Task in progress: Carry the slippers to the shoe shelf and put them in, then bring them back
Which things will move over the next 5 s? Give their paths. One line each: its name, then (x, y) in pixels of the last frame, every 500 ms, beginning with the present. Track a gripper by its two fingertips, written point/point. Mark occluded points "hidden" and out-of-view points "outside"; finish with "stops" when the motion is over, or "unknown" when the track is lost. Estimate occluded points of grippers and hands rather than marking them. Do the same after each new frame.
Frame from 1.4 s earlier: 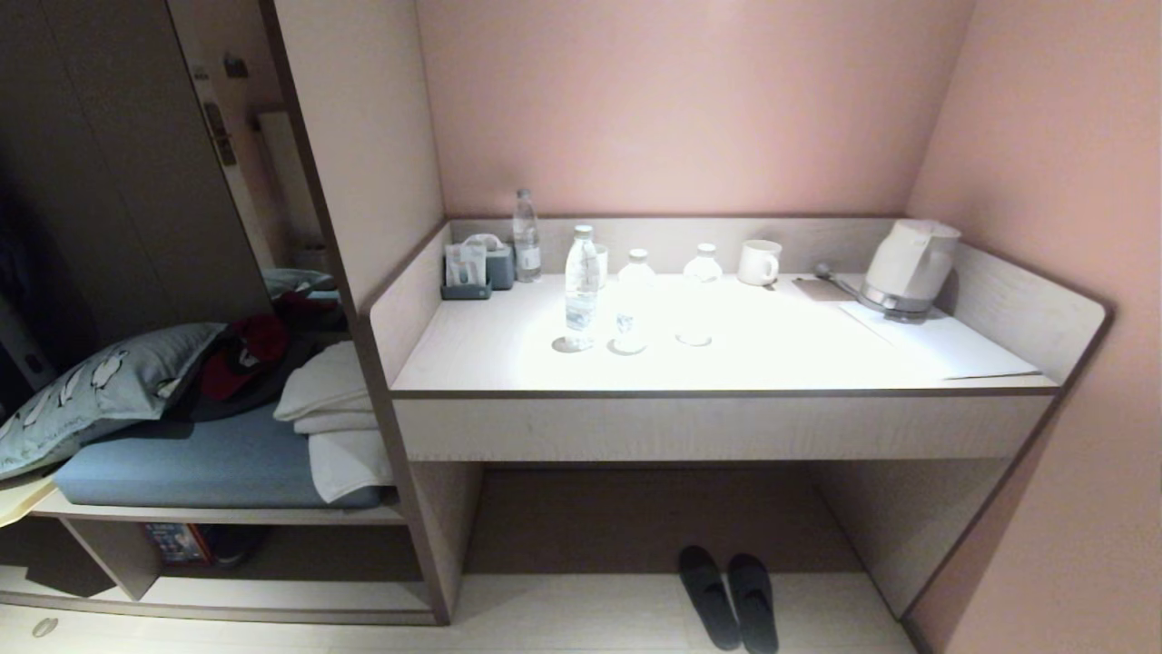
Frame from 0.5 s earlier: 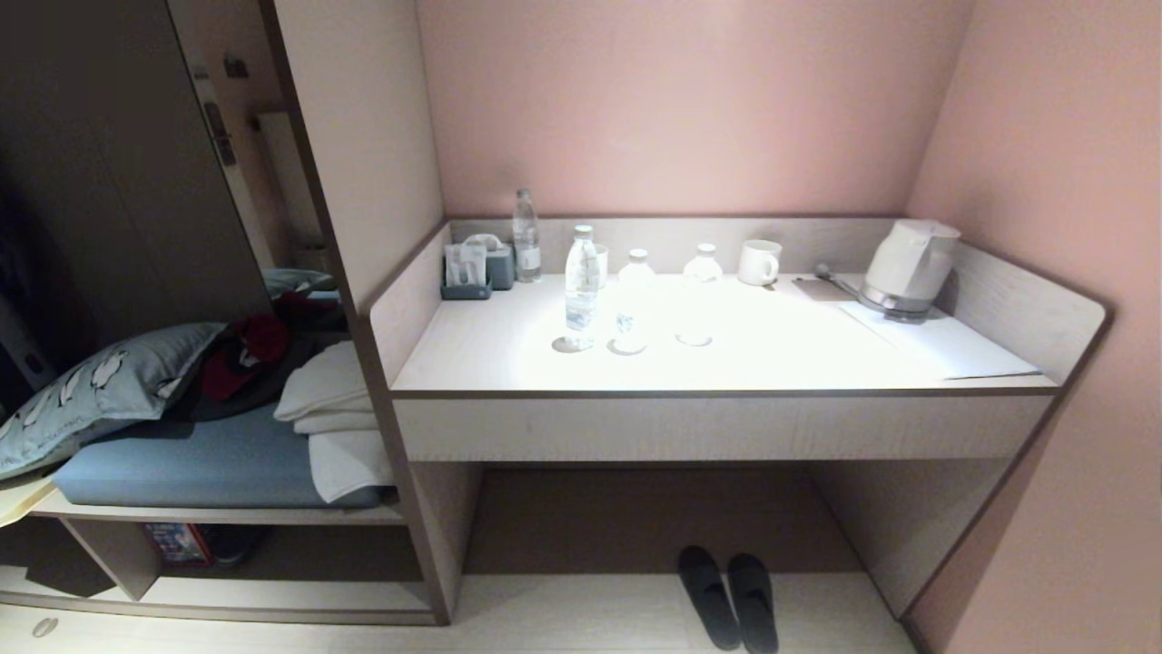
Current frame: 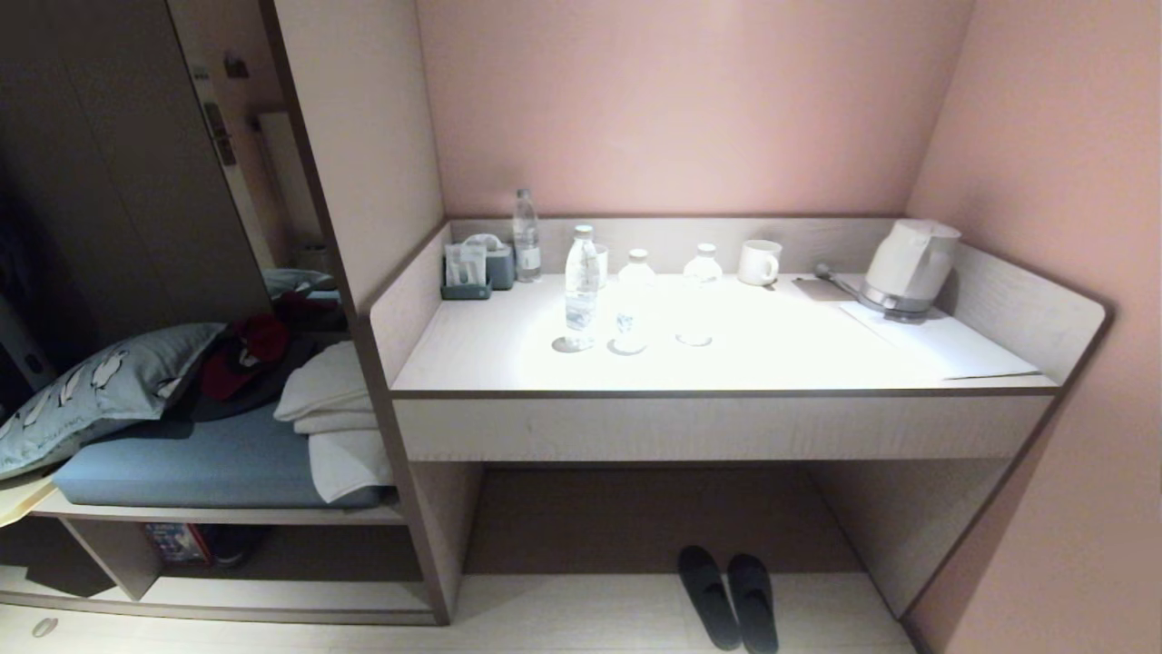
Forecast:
black slipper: (708, 596) (712, 584) (715, 573) (719, 559) (724, 543) (727, 533) (729, 508) (731, 484) (734, 458) (740, 429) (747, 401)
black slipper: (752, 603) (756, 592) (761, 581) (767, 568) (773, 552) (776, 542) (779, 517) (783, 493) (787, 467) (795, 440) (805, 411)

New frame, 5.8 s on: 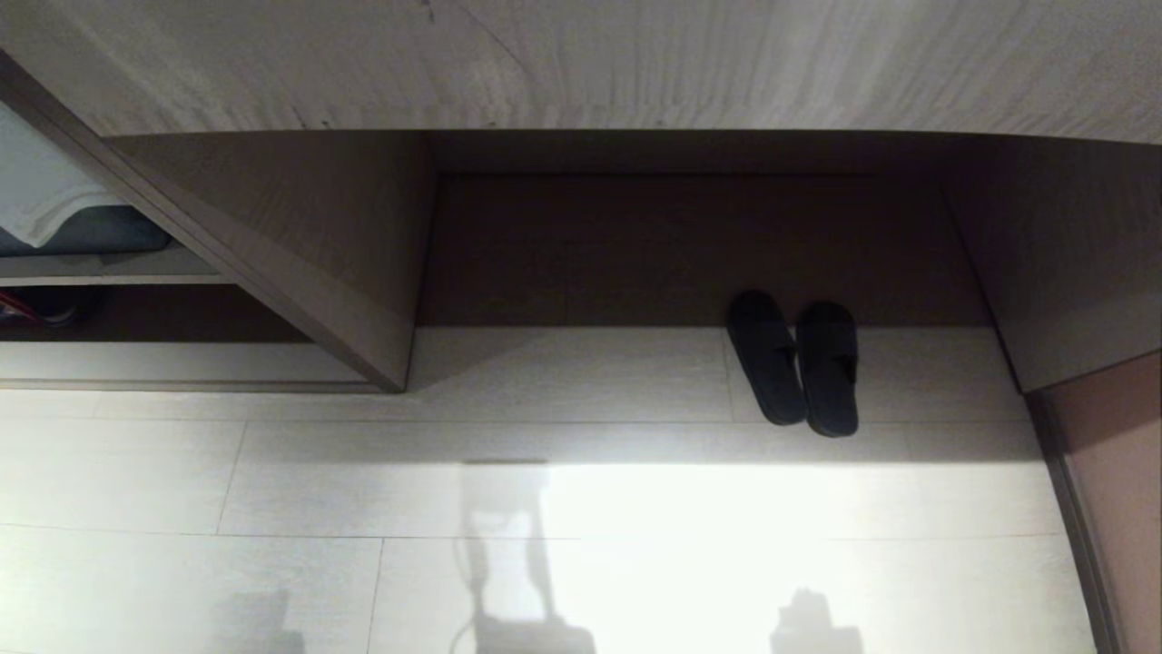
black slipper: (764, 354) (779, 324) (799, 293) (824, 260) (857, 223) (904, 180) (946, 146) stops
black slipper: (828, 367) (848, 338) (874, 308) (905, 277) (944, 243) (999, 205) (1044, 177) stops

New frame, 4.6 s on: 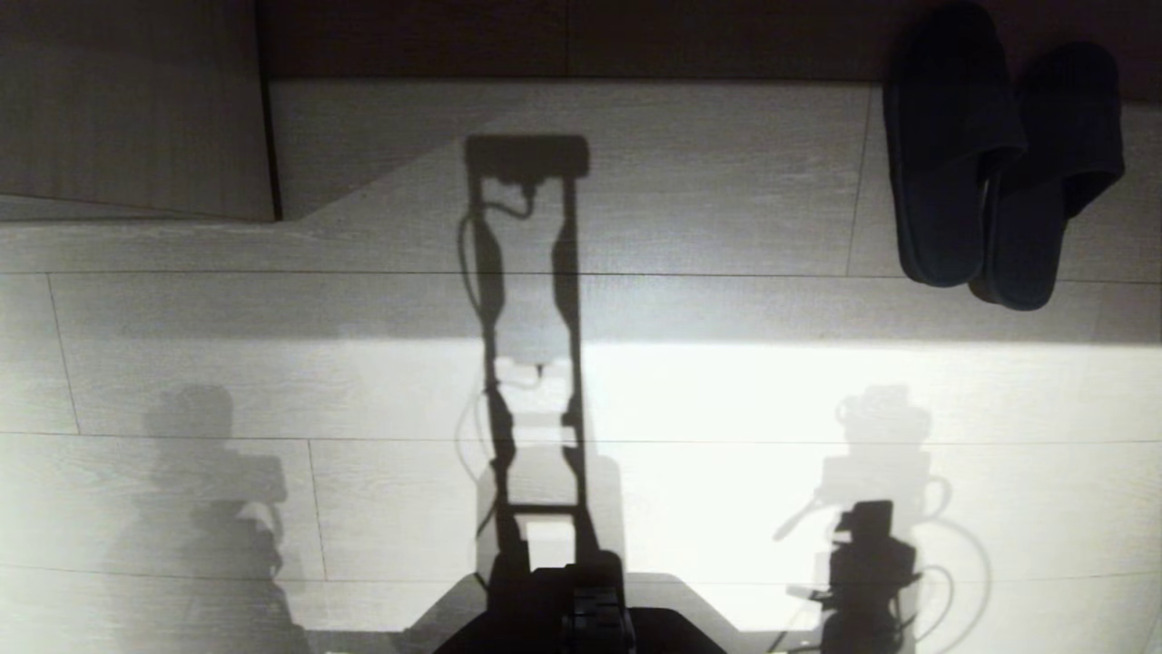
black slipper: (953, 142) (953, 142) (953, 142) (953, 142) (953, 142) (953, 142) (953, 142) (953, 142) (953, 141) (955, 134) (959, 119)
robot's right gripper: outside outside (1156, 413)/(1159, 413) (1081, 347)/(1084, 347) (1081, 340)/(1084, 340) (1046, 318)/(1107, 327) (1013, 303)/(1101, 321) (989, 279)/(1083, 301) (954, 241)/(1047, 260) (944, 218)/(1034, 235) (944, 196)/(1034, 212)

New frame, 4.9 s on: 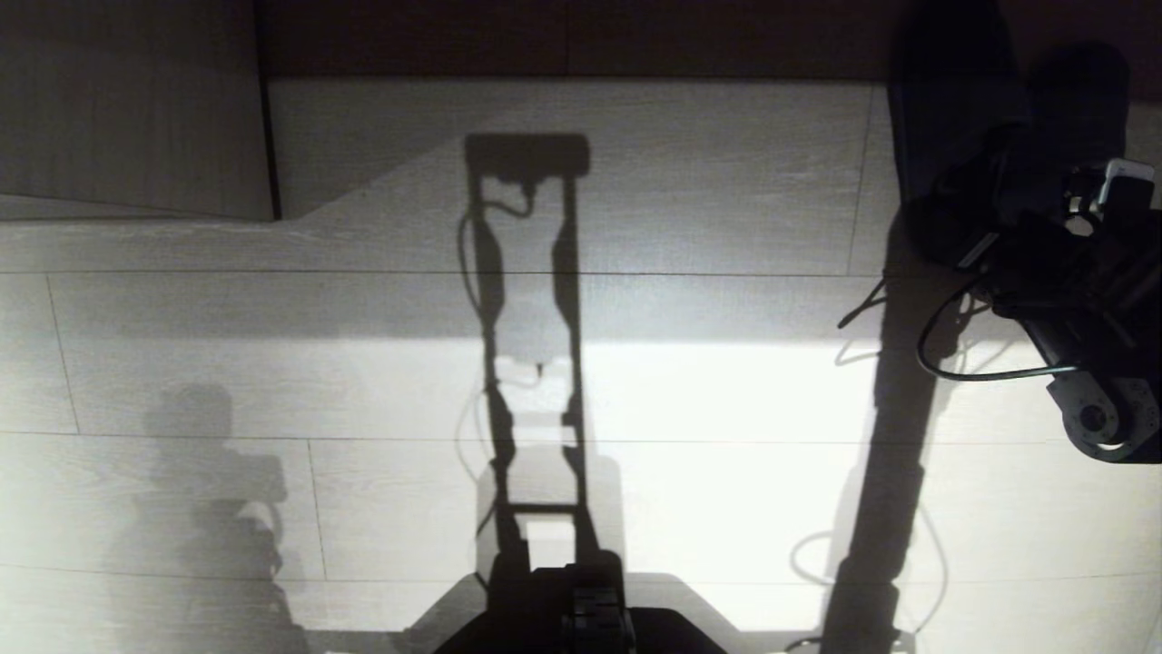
black slipper: (959, 122) (962, 102) (965, 85) (973, 73) (985, 61) stops
black slipper: (1055, 173) (1055, 173) (1055, 173) (1058, 171) (1069, 167) (1079, 166) (1088, 164) (1096, 165) (1091, 167) stops
robot's right gripper: (943, 198)/(1033, 214) (946, 175)/(1038, 190) (952, 160)/(1044, 175) (976, 138)/(1071, 154) (995, 118)/(1094, 132) (1016, 118)/(1117, 134) (1030, 104)/(1134, 121) (1033, 107)/(1137, 124) (1042, 150)/(1149, 168) (1056, 143)/outside (1033, 103)/outside

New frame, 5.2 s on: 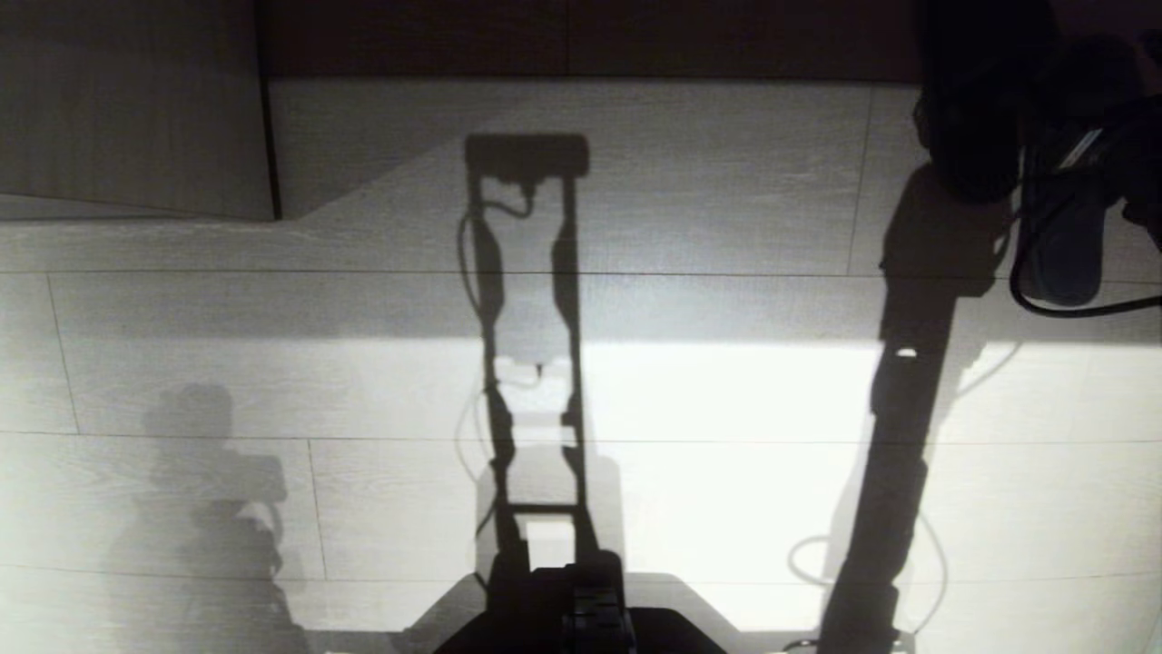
black slipper: (986, 60) (986, 60) (986, 60) (986, 60) (986, 60) (983, 57) (978, 51) (972, 36) (973, 29) stops
robot's right gripper: (1029, 75)/outside (982, 89)/(1096, 80) (955, 109)/(1063, 99) (953, 102)/(1059, 94) (947, 92)/(1050, 89) (932, 85)/(1033, 81) (917, 72)/(1016, 68) (908, 58)/(1005, 54) (908, 41)/(1004, 40) (917, 31)/(1011, 35) (927, 30)/(1019, 42)

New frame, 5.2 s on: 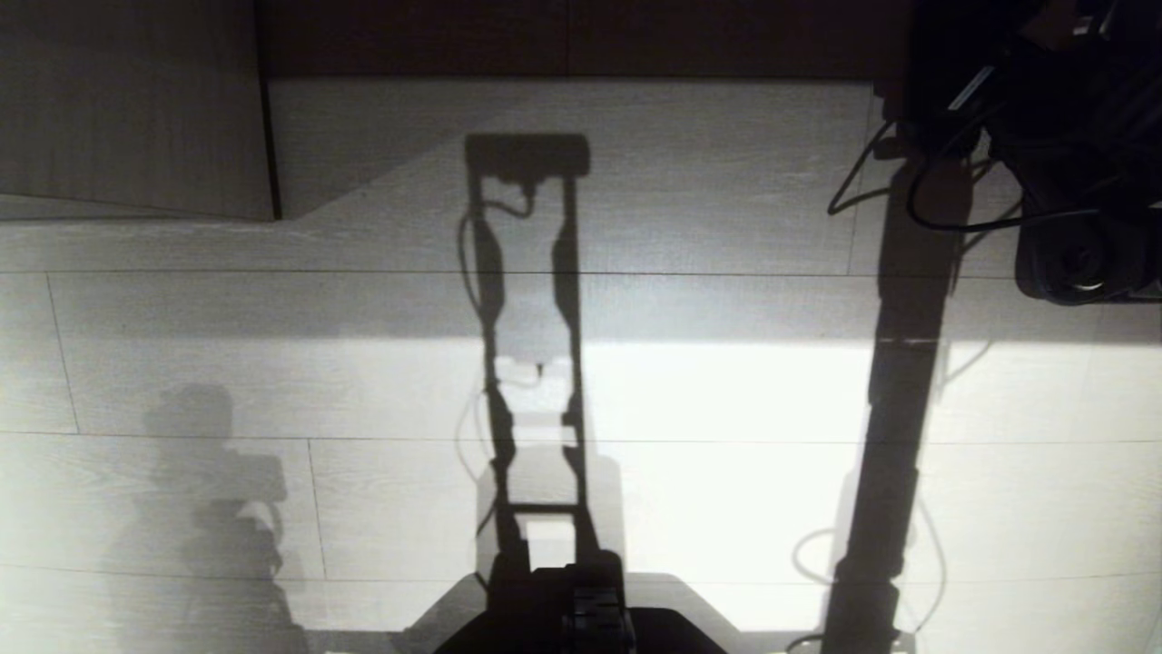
robot's right gripper: (933, 26)/(1025, 39) (940, 16)/(1034, 30) (901, 18)/(991, 31) (886, 16)/(974, 29) (892, 10)/(981, 25) outside/(1041, 13) outside/(1083, 7) (960, 8)/(1060, 26) (944, 21)/(1045, 39) (930, 2)/(1029, 21) outside/(1007, 18)

